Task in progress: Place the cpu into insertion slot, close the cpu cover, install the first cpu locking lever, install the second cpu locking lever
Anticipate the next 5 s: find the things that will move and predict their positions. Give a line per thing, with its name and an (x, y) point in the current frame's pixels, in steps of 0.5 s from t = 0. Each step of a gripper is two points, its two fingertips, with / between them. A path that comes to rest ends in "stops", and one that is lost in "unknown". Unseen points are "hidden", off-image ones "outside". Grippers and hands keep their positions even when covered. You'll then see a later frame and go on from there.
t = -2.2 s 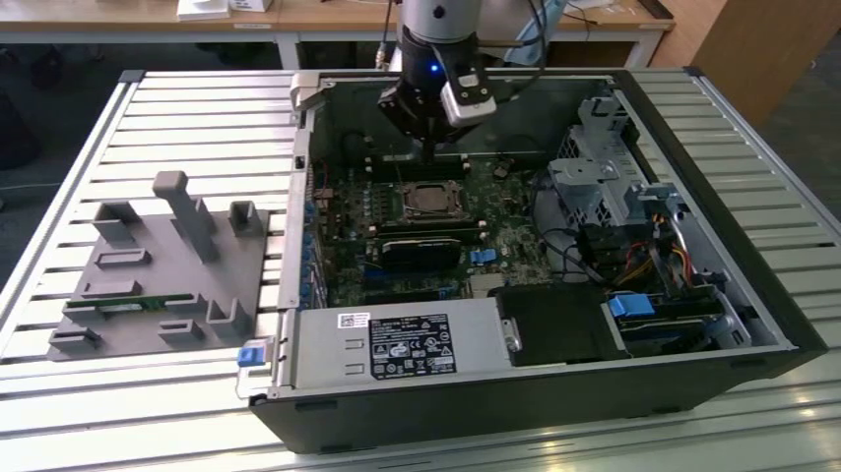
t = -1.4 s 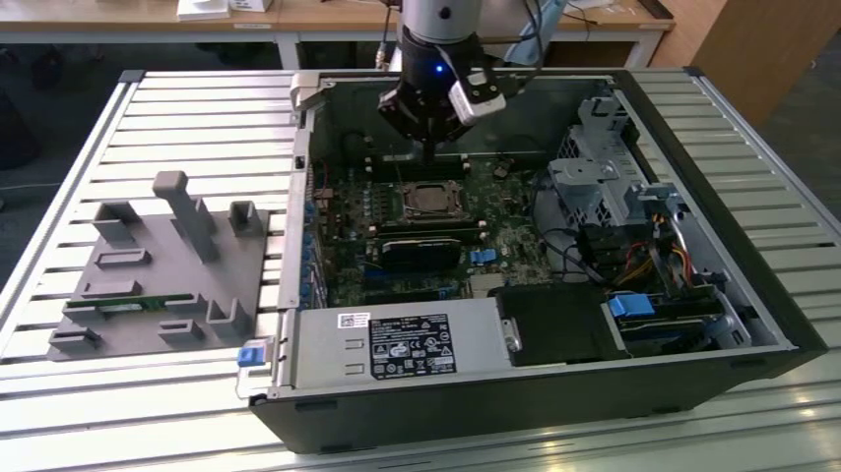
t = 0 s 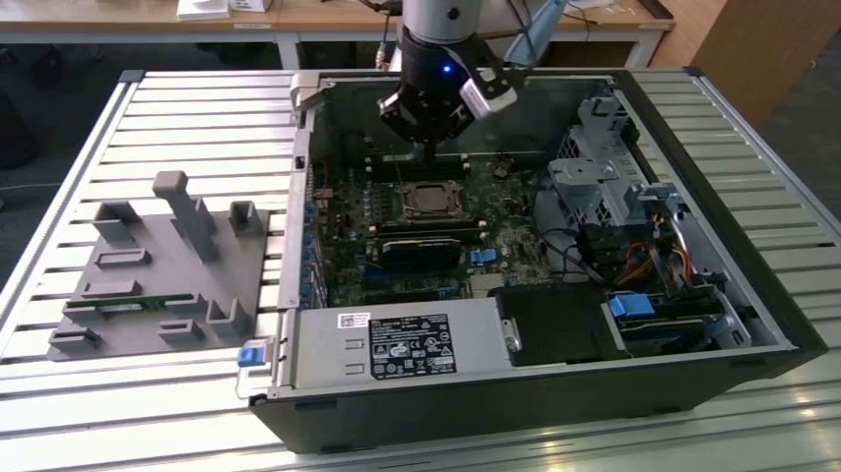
gripper: (426, 169)/(426, 169) (426, 169)/(426, 169) (425, 169)/(425, 169) (424, 169)/(423, 169) (420, 170)/(420, 170) (420, 170)/(419, 171) (414, 171)/(414, 172) (413, 173)/(412, 173) (411, 174)/(410, 174) (409, 174)/(408, 174) (402, 175)/(401, 175)

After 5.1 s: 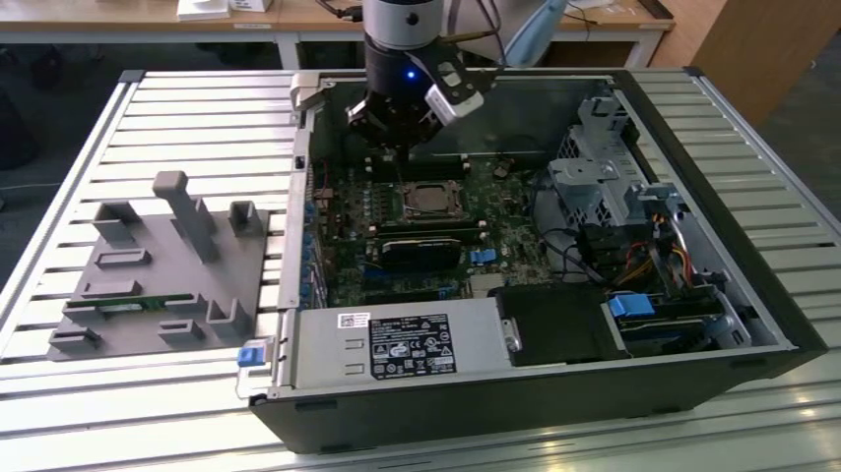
metal cpu locking lever: (398, 170) (398, 170) (398, 170) (398, 170) (398, 170) (398, 170) (398, 170) (400, 169) (404, 168) (415, 170) (419, 170)

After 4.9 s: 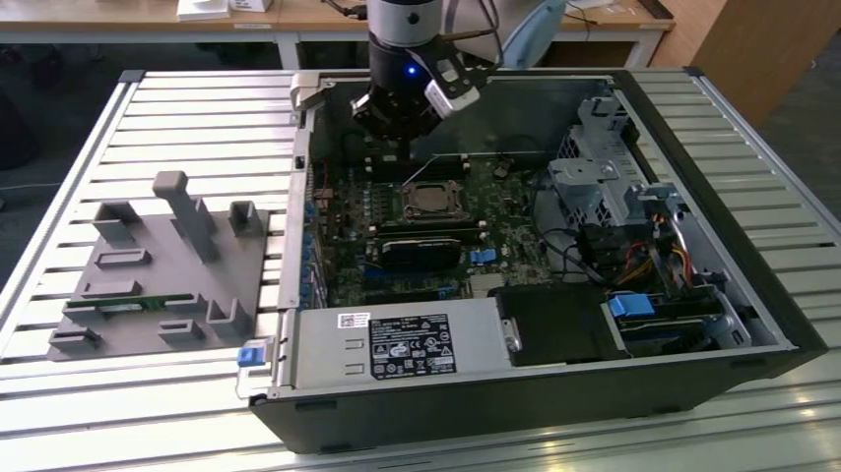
gripper: (402, 165)/(402, 166) (403, 166)/(403, 166) (404, 166)/(403, 166) (404, 165)/(404, 165) (404, 162)/(403, 162) (405, 163)/(404, 163) (409, 164)/(409, 164) (414, 164)/(413, 164) (417, 165)/(416, 165) stops

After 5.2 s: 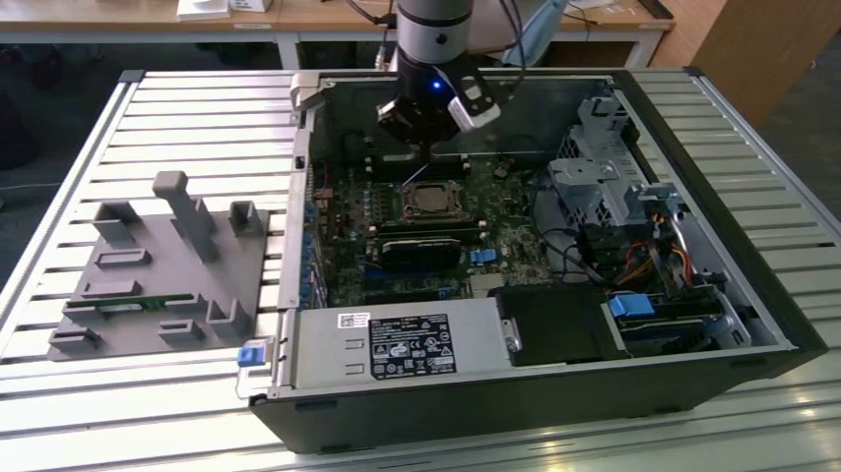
gripper: (423, 166)/(422, 166) (425, 167)/(425, 167) (427, 167)/(427, 167) (430, 169)/(429, 169) (431, 170)/(431, 170) (432, 173)/(432, 173) (436, 175)/(435, 175) (438, 177)/(437, 178) stops

